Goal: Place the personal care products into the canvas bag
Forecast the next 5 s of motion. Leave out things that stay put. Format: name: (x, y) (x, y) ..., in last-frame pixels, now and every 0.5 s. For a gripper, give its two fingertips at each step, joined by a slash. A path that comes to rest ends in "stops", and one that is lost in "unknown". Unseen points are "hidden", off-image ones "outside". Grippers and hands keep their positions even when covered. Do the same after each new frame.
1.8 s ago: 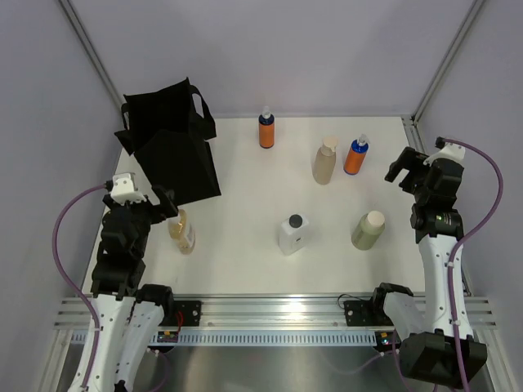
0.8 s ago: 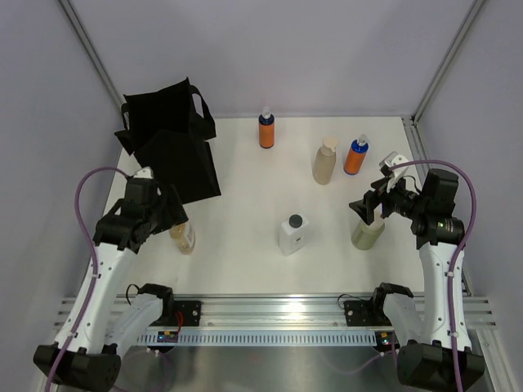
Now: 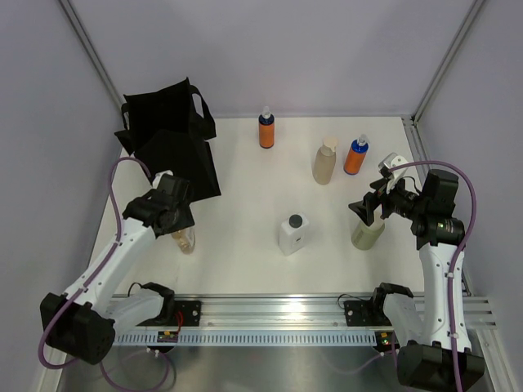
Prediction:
black canvas bag: (171, 145) (171, 145) (172, 145) (174, 145) (177, 145) (187, 140) (194, 136) stops
amber liquid bottle: (181, 232) (181, 186) (173, 98) hidden hidden hidden hidden hidden hidden hidden hidden
white bottle with black cap: (293, 234) (293, 234) (293, 234) (293, 234) (293, 234) (293, 234) (293, 234) (293, 234) (293, 234) (294, 238) (284, 223)
robot's left gripper: (170, 227)/(186, 222) (165, 192)/(183, 187) (148, 84)/(169, 77) (153, 102)/(171, 97) (175, 115)/(190, 113) (167, 99)/(195, 95) (145, 108)/(178, 106) (176, 202)/(201, 204) (194, 217)/(213, 217) (224, 227)/(242, 232) (255, 226)/(271, 240)
robot's right gripper: (350, 205)/(370, 184) (350, 205)/(370, 184) (350, 205)/(370, 184) (349, 205)/(370, 185) (349, 205)/(370, 185) (348, 210)/(366, 189) (332, 232)/(331, 201) (308, 240)/(296, 213) (302, 235)/(293, 210) (301, 243)/(295, 229) (284, 214)/(284, 202)

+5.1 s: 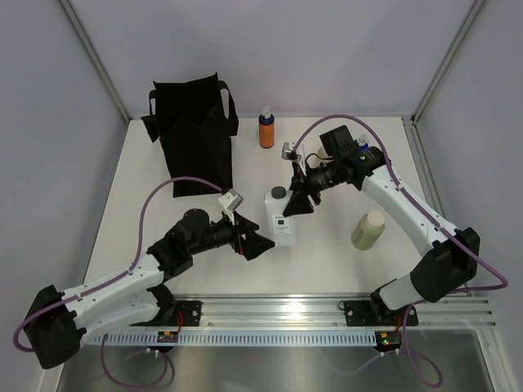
white bottle with black cap: (280, 217) (279, 217) (247, 206) (204, 118) (189, 91) (188, 99) (197, 117) hidden hidden hidden hidden
robot's left gripper: (259, 226)/(274, 241) (279, 221)/(286, 230) (252, 223)/(261, 231) (202, 121)/(217, 123) (180, 86)/(195, 85) (189, 109)/(203, 110) (191, 133)/(204, 133) (195, 132)/(217, 132) (184, 110)/(211, 111) (169, 140)/(198, 145) (199, 189)/(219, 198)
robot's right gripper: (283, 213)/(284, 202) (281, 211)/(281, 200) (295, 193)/(300, 172) (316, 196)/(326, 175) (326, 203)/(335, 183) (326, 202)/(335, 183) (326, 204)/(335, 184) (326, 202)/(336, 183) (330, 193)/(346, 178) (345, 190)/(366, 175) (348, 226)/(367, 207)

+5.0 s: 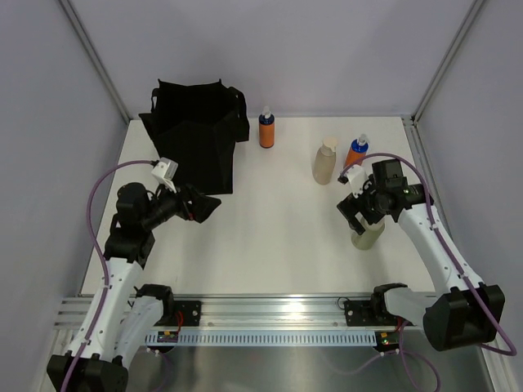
green bottle with cream cap: (369, 231) (368, 231) (365, 232) (325, 206) (313, 199) (310, 202) (306, 203) (294, 209) (209, 119) (175, 68) (182, 90)
robot's left gripper: (200, 191)/(220, 199) (201, 192)/(220, 200) (232, 201)/(248, 216) (281, 217)/(293, 242) (288, 205)/(304, 230) (287, 197)/(305, 221) (295, 199)/(306, 219) (283, 206)/(293, 225) (210, 155)/(230, 162) (170, 85)/(193, 84) (173, 107)/(194, 105)
robot's right gripper: (351, 226)/(371, 207) (358, 238)/(375, 218) (357, 237)/(371, 221) (323, 208)/(331, 194) (312, 200)/(319, 189) (308, 205)/(313, 193) (303, 206)/(308, 194) (303, 206)/(310, 191) (322, 183)/(333, 168) (322, 195)/(331, 181) (322, 194)/(331, 180)

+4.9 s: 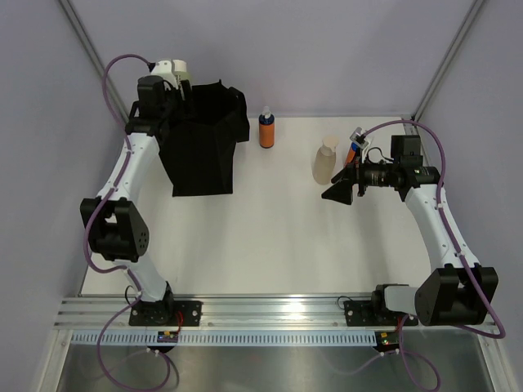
green bottle with cream cap: (181, 88) (182, 100) (189, 109) hidden hidden hidden hidden hidden hidden hidden hidden
beige pump bottle: (325, 162) (325, 162) (325, 162) (325, 162) (325, 162) (325, 162) (325, 162) (322, 161) (313, 166) (304, 173) (307, 172)
robot's left gripper: (173, 104)/(194, 103) (172, 121)/(193, 119) (181, 124)/(201, 127) (178, 134)/(200, 137) (169, 121)/(196, 125) (146, 107)/(179, 109) (173, 183)/(200, 189) (179, 192)/(204, 199) (184, 194)/(207, 203) stops
robot's right gripper: (322, 194)/(331, 180) (322, 195)/(331, 180) (322, 196)/(331, 182) (322, 196)/(330, 182) (322, 196)/(331, 182) (315, 170)/(338, 159) (316, 162)/(341, 154) (315, 165)/(333, 159) (311, 167)/(325, 161) (297, 133)/(297, 133) (288, 155)/(304, 140)

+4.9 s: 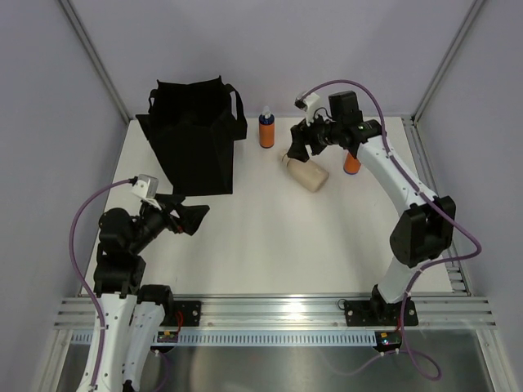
beige pump bottle: (306, 172) (307, 172) (309, 170) (311, 168) (310, 169) (306, 178) (293, 177) (237, 119) (202, 87) (193, 95) (193, 113)
robot's left gripper: (185, 196)/(208, 205) (186, 198)/(209, 207) (187, 200)/(209, 208) (187, 200)/(209, 209) (188, 200)/(210, 209) (188, 201)/(210, 209) (193, 202)/(213, 212) (191, 202)/(212, 212) (190, 203)/(211, 213) (191, 208)/(211, 217) (188, 210)/(210, 221)
robot's right gripper: (288, 155)/(300, 143) (293, 173)/(310, 156) (299, 178)/(314, 160) (300, 177)/(315, 159) (301, 178)/(315, 162) (301, 190)/(313, 178) (286, 183)/(298, 174) (238, 119)/(249, 101) (189, 96)/(205, 78) (190, 116)/(204, 98) (192, 134)/(204, 112)

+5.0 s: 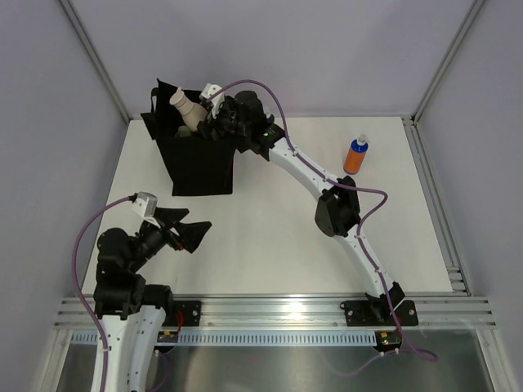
orange bottle with navy top: (266, 129) (266, 129) (266, 129) (266, 129) hidden (266, 129) (266, 130) (267, 137) (272, 133) (235, 108) (187, 96)
robot's left gripper: (188, 210)/(210, 221) (188, 210)/(210, 221) (191, 203)/(210, 207) (254, 177)/(281, 186) (259, 138)/(285, 143) (252, 131)/(276, 134) (259, 119)/(279, 119) (260, 118)/(274, 118) (282, 134)/(295, 138) (230, 76)/(245, 79) (174, 76)/(189, 74)
robot's right gripper: (192, 134)/(205, 112) (189, 128)/(203, 106) (220, 109)/(228, 84) (321, 126)/(337, 113) (353, 155)/(368, 143) (351, 160)/(365, 147) stops

